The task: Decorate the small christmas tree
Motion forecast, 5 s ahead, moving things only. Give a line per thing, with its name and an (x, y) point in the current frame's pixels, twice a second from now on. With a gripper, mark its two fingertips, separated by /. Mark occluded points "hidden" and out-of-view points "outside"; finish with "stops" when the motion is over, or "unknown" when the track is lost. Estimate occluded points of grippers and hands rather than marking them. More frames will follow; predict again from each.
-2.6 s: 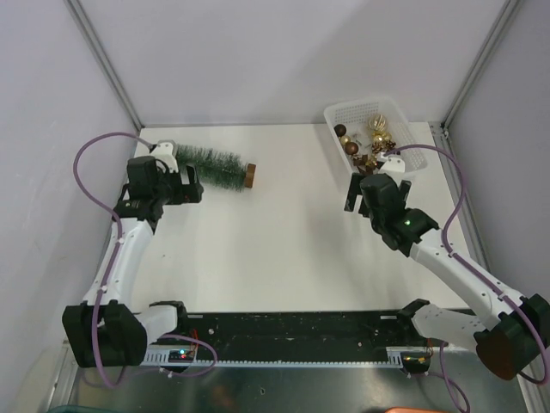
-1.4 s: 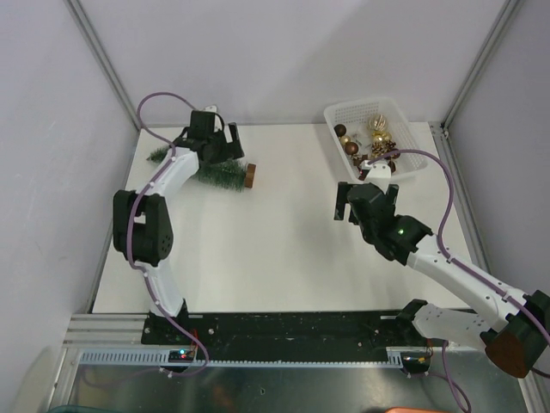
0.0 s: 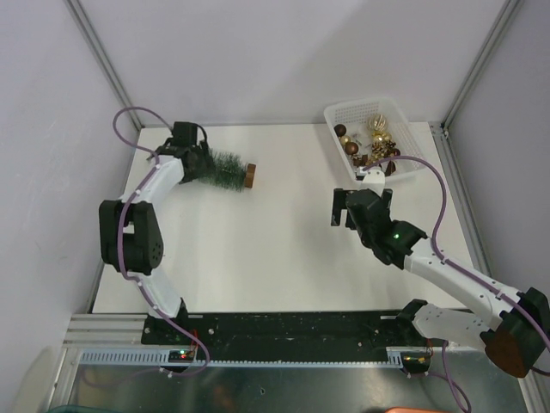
small green christmas tree: (210, 168) (210, 168) (209, 166) (212, 166) (229, 171) (260, 189) (273, 197) (273, 196) (275, 192) (291, 191) (305, 181)
robot's left gripper: (193, 179)/(212, 172) (224, 173)/(246, 169) (216, 164)/(236, 158) (222, 164)/(234, 160) (250, 173)/(250, 173) (278, 222)/(300, 227) (252, 180)/(278, 181) (241, 189)/(264, 186) (256, 181)/(256, 181) (278, 180)/(278, 180) (294, 181)/(294, 181)
robot's right gripper: (337, 209)/(369, 209) (336, 214)/(367, 214) (333, 219)/(363, 219) (331, 220)/(362, 220) (334, 220)/(365, 220) (340, 220)/(371, 221) (338, 219)/(369, 220) (336, 218)/(367, 218) (336, 218)/(367, 218) (337, 217)/(368, 217) (341, 211)/(372, 213)

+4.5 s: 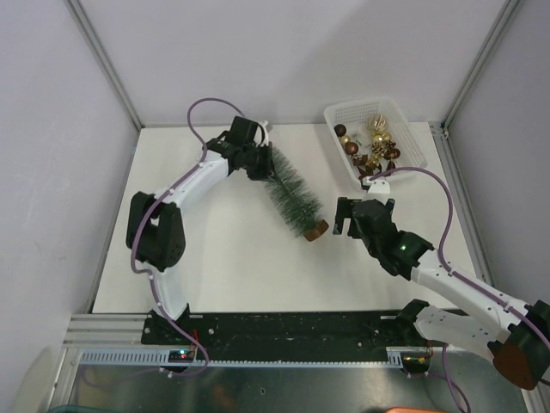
small green christmas tree: (291, 191) (305, 181) (308, 194) (309, 193) (301, 194) stops
robot's left gripper: (279, 180)/(279, 180) (294, 182)/(294, 182) (297, 196)/(297, 196) (302, 192)/(302, 192) (295, 212)/(296, 212) (284, 221)/(294, 226) (270, 216)/(287, 228) (231, 176)/(251, 185) (230, 178)/(251, 185) (229, 181)/(251, 188) (230, 183)/(251, 190)
robot's right gripper: (337, 217)/(368, 217) (341, 211)/(372, 213) (342, 210)/(372, 212) (342, 207)/(373, 210) (342, 201)/(373, 204) (341, 197)/(372, 200) (357, 186)/(387, 193) (395, 168)/(421, 181) (403, 173)/(427, 188) (405, 179)/(426, 195) (399, 169)/(421, 185)

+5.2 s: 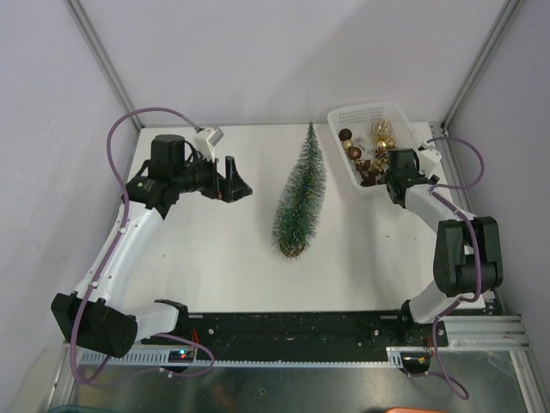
white basket of ornaments: (377, 145) (381, 159) (384, 173) (387, 184) stops
wire light string with battery pack: (365, 144) (368, 155) (369, 167) (370, 176) stops
robot's right gripper: (395, 179)/(416, 194) (400, 206)/(421, 223) (404, 208)/(426, 228) (388, 157)/(409, 173) (394, 169)/(413, 185) (390, 182)/(406, 193) (397, 198)/(398, 198) (395, 180)/(395, 180) (391, 148)/(415, 162) (383, 205)/(413, 216) (400, 169)/(425, 186)

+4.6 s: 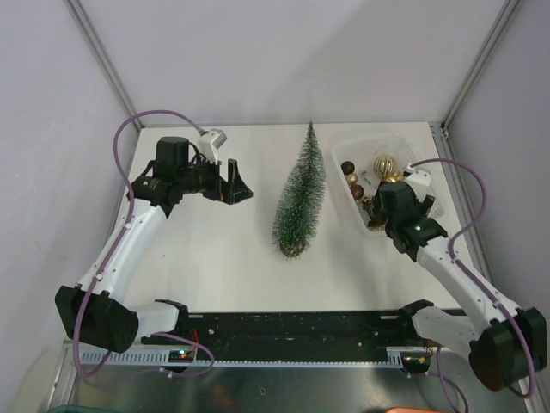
robot's right gripper: (382, 204)/(411, 214) (405, 150)/(428, 168) (394, 151)/(409, 165) (397, 133)/(410, 145) (399, 143)/(410, 154) (404, 147)/(411, 155) (405, 151)/(405, 151) (422, 148)/(437, 163) (422, 142)/(435, 158) (423, 145)/(434, 158) (425, 154)/(426, 155)

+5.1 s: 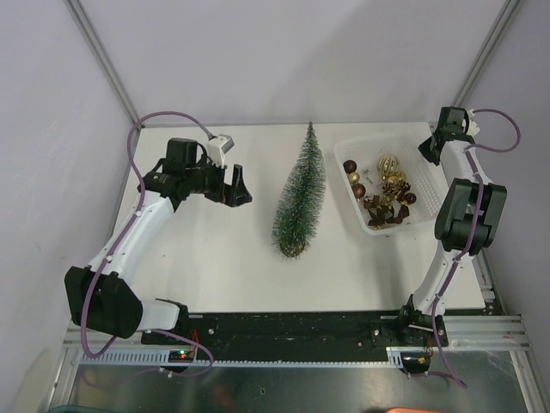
wire light string with battery pack: (373, 176) (377, 169) (382, 142) (335, 100) (353, 112) (338, 113) (345, 126) (341, 133) (337, 108) (331, 103) (323, 101)
robot's left gripper: (229, 189)/(251, 198) (229, 191)/(251, 199) (226, 187)/(248, 196) (223, 124)/(247, 140) (279, 93)/(291, 124) (317, 90)/(326, 125) (331, 73)/(342, 106) (349, 83)/(353, 98) (346, 60)/(346, 60) (336, 58)/(336, 58) (328, 52)/(328, 52)
robot's right gripper: (425, 155)/(426, 155) (422, 140)/(422, 140) (391, 65)/(391, 65) (374, 30)/(374, 30) (352, 42)/(352, 42) (346, 44)/(346, 44) (344, 46)/(344, 46) (350, 51)/(350, 51) (369, 63)/(369, 63) (358, 105)/(384, 102) (383, 143)/(411, 148)

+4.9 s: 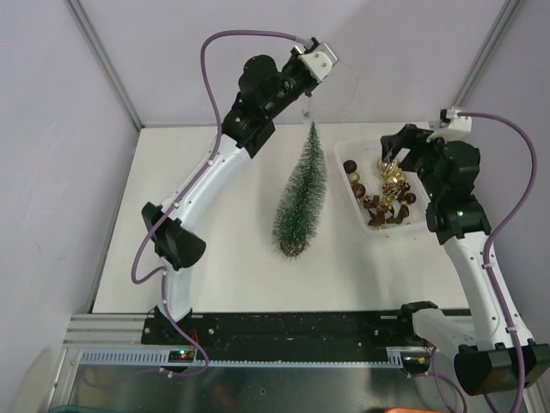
wire light string with battery pack: (323, 102) (321, 96) (324, 106) (321, 105) (286, 97) (232, 131) (236, 127) (262, 212) (271, 215) (278, 214) (282, 213)
robot's left gripper: (329, 52)/(329, 52) (326, 53)/(326, 53) (322, 52)/(322, 52) (319, 48)/(319, 48) (265, 39)/(265, 39) (227, 77)/(227, 77) (226, 97)/(226, 97) (243, 185)/(243, 185) (262, 200)/(263, 201) (248, 176)/(266, 192) (223, 183)/(244, 206)
robot's right gripper: (383, 137)/(412, 142) (373, 178)/(398, 183) (355, 166)/(379, 165) (348, 163)/(360, 162) (381, 141)/(381, 141) (393, 131)/(393, 131) (384, 133)/(384, 133) (380, 129)/(380, 129) (383, 135)/(383, 135) (415, 155)/(415, 155) (432, 181)/(432, 181)

